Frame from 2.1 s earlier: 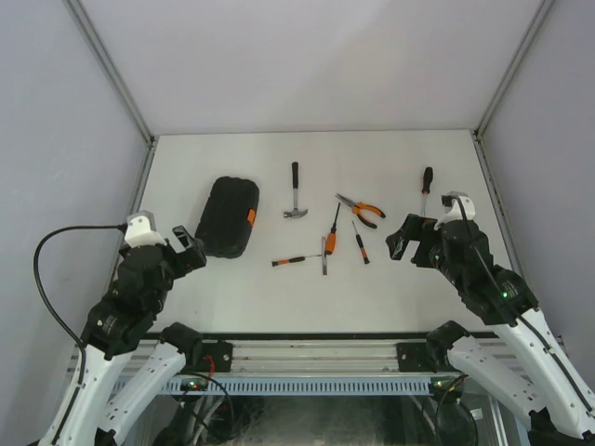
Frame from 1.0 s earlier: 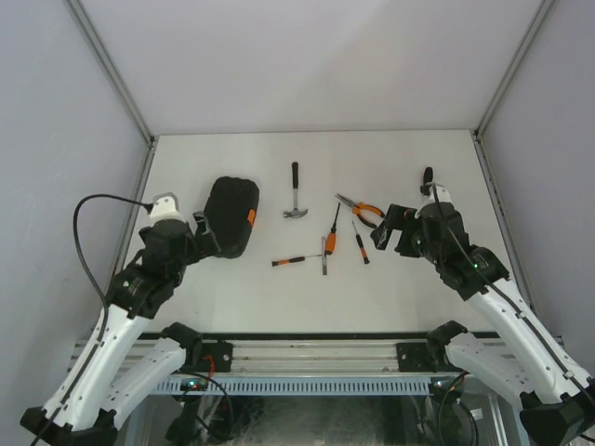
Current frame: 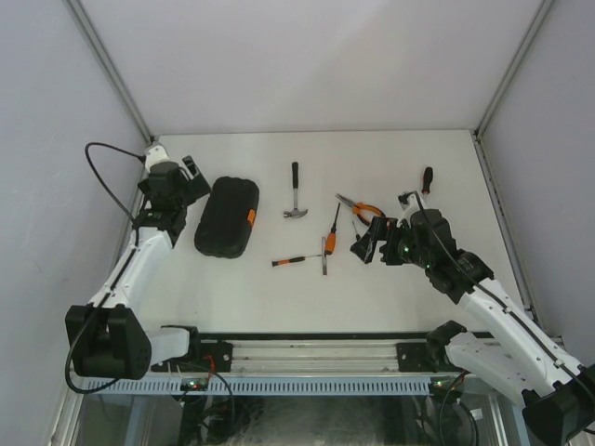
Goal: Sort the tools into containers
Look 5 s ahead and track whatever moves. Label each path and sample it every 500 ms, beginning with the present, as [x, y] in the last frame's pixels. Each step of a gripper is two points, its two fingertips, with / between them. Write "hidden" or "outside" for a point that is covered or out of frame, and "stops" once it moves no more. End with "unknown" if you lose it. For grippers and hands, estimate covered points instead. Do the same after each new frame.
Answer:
black tool case with orange latch: [227, 216] [227, 216] [227, 216] [227, 216] [228, 217] [239, 220] [251, 230] [264, 242] [268, 245] [269, 247] [272, 252]
slim black and orange screwdriver: [295, 260] [295, 260] [295, 260] [295, 260] [295, 260] [295, 260] [297, 264] [302, 271] [303, 273] [305, 274] [309, 277]
robot's left gripper: [172, 195]/[200, 180] [179, 206]/[205, 192] [191, 206]/[215, 192] [202, 203]/[222, 191] [206, 209]/[225, 196] [217, 217]/[235, 205] [231, 226]/[250, 216] [244, 239]/[263, 230] [241, 244]/[261, 236] [245, 251]/[262, 244] [244, 261]/[263, 252]
robot's right gripper: [353, 248]/[379, 248] [352, 248]/[378, 250] [351, 253]/[377, 254] [347, 257]/[373, 257] [345, 260]/[370, 259] [342, 262]/[368, 261] [340, 264]/[367, 262] [344, 264]/[372, 265] [350, 253]/[378, 261] [343, 259]/[369, 264] [325, 250]/[348, 256]

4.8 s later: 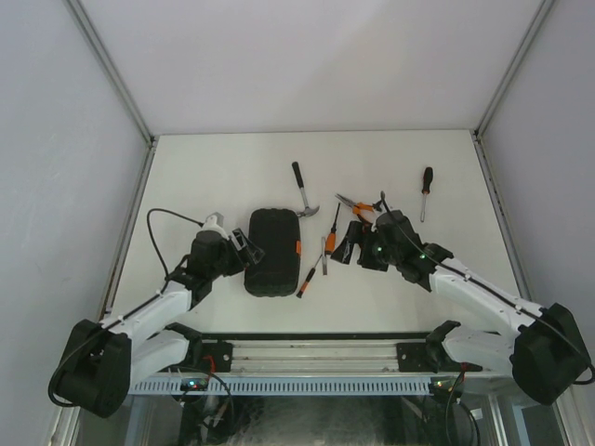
robot's left gripper: [244, 260]/[262, 252] [245, 259]/[264, 251] [248, 258]/[264, 251] [248, 255]/[261, 247] [248, 252]/[256, 246] [248, 252]/[254, 246] [248, 250]/[253, 245] [248, 250]/[253, 245] [249, 248]/[253, 244] [242, 262]/[254, 250] [228, 261]/[245, 247]
robot's right gripper: [332, 256]/[357, 261] [308, 245]/[329, 253] [294, 239]/[311, 250] [290, 243]/[306, 253] [289, 243]/[303, 252] [290, 242]/[304, 251] [290, 241]/[303, 249] [285, 239]/[298, 248] [283, 239]/[294, 247] [284, 238]/[298, 242] [286, 242]/[303, 240]

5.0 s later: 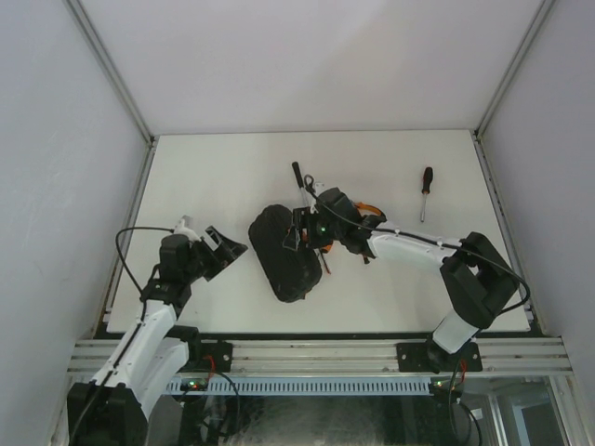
black tool case with orange latch: [284, 254] [303, 259] [314, 263] [324, 268] [326, 266] [326, 266] [325, 267] [320, 271] [315, 276] stops
robot's left gripper: [228, 261]/[245, 247] [227, 254]/[245, 243] [220, 235]/[241, 229] [221, 218]/[247, 223] [239, 209]/[261, 228] [261, 200]/[272, 230] [281, 216]/[281, 248] [284, 224]/[282, 257] [292, 229]/[288, 263] [295, 247]/[289, 279] [292, 252]/[288, 279]
robot's right gripper: [286, 244]/[304, 240] [299, 254]/[317, 243] [313, 264]/[327, 245] [318, 275]/[334, 250] [324, 272]/[347, 251] [335, 270]/[360, 257] [330, 279]/[351, 264] [327, 287]/[340, 270] [331, 291]/[338, 269] stops

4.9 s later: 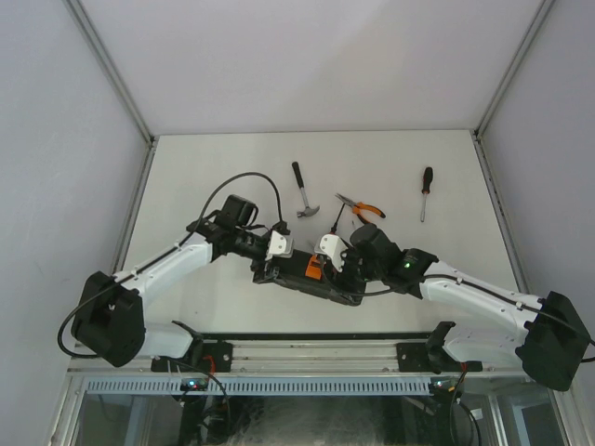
robot's right gripper: [332, 290]/[339, 267] [331, 290]/[338, 263] [322, 272]/[335, 241] [313, 265]/[330, 241] [310, 270]/[325, 249] [310, 271]/[319, 256] [309, 271]/[316, 257] [309, 271]/[317, 256] [317, 265]/[321, 258] [314, 278]/[328, 251] [315, 288]/[321, 254]

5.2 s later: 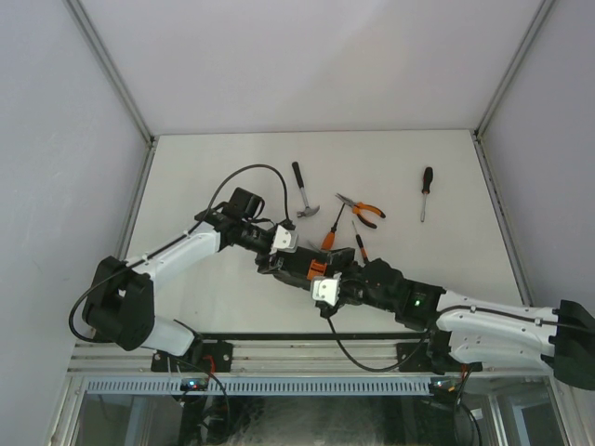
robot's right gripper: [315, 287]/[319, 253] [317, 283]/[317, 258] [317, 279]/[318, 265] [322, 263]/[325, 254] [326, 257]/[331, 244] [335, 246]/[349, 230] [331, 246]/[345, 237] [328, 240]/[343, 236] [324, 246]/[335, 245] [326, 245]/[328, 245] [327, 241]/[329, 241]

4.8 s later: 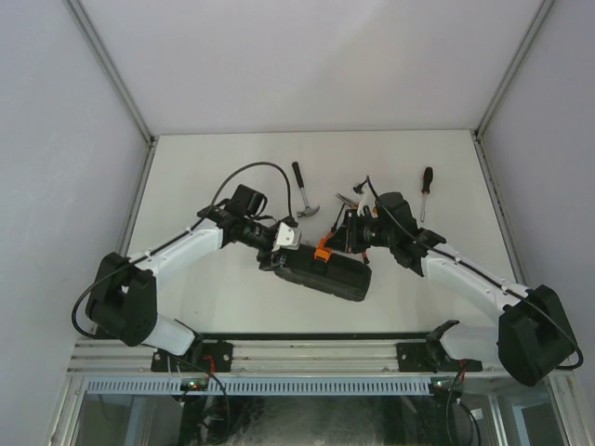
black tool case with orange latch: [323, 271] [324, 267] [325, 266] [325, 268] [322, 269] [317, 268] [311, 272] [309, 277] [309, 279] stops
robot's left gripper: [298, 247]/[293, 270] [298, 243]/[295, 267] [297, 241]/[294, 266] [297, 237]/[294, 268] [295, 231]/[294, 264] [286, 225]/[293, 257] [250, 215]/[277, 225] [221, 227]/[249, 223] [210, 235]/[238, 227] stops
robot's right gripper: [326, 243]/[329, 242] [327, 239]/[329, 239] [327, 237]/[330, 236] [329, 240]/[331, 239] [333, 237]/[335, 236] [343, 232]/[345, 232] [356, 239]/[358, 239] [365, 252]/[367, 252] [371, 261]/[373, 262] [375, 263]/[377, 264] [374, 263]/[386, 267]

